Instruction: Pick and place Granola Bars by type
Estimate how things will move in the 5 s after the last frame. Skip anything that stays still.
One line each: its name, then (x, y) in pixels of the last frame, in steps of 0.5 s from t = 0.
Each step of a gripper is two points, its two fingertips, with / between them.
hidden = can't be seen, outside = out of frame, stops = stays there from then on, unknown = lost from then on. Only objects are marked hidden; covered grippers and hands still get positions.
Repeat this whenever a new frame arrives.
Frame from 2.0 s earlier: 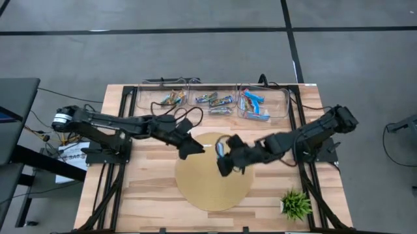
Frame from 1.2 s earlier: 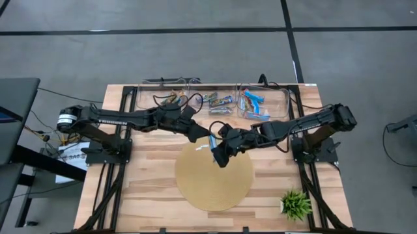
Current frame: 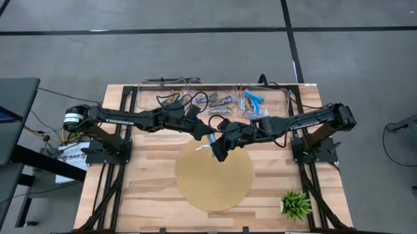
light blue granola bar: (212, 143) (204, 133) (175, 104) (164, 99) (169, 103) (170, 107) stops
robot's left gripper: (217, 131)/(217, 131) (207, 124)/(208, 124) (178, 89)/(179, 90) (163, 83)/(164, 83) (167, 85)/(171, 87) (173, 86)/(177, 88) (171, 87)/(174, 89) (173, 88)/(175, 90) (174, 98)/(176, 99) (180, 111)/(180, 115) (177, 141)/(175, 146)
robot's right gripper: (211, 145)/(212, 145) (217, 142)/(222, 138) (220, 132)/(226, 126) (227, 110)/(233, 104) (227, 121)/(231, 114) (248, 137)/(249, 130) (257, 140)/(256, 134) (258, 143)/(257, 138) (259, 152)/(257, 147) stops

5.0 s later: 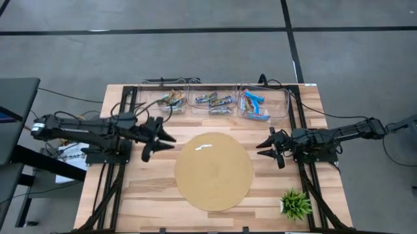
robot's left gripper: (177, 141)/(175, 146) (164, 153)/(161, 158) (165, 143)/(164, 149) (165, 144)/(163, 150) (165, 141)/(164, 147) stops
robot's right gripper: (257, 153)/(256, 148) (257, 153)/(256, 148) (257, 153)/(256, 148) (257, 153)/(256, 148) (257, 153)/(256, 148) (260, 143)/(259, 138) stops

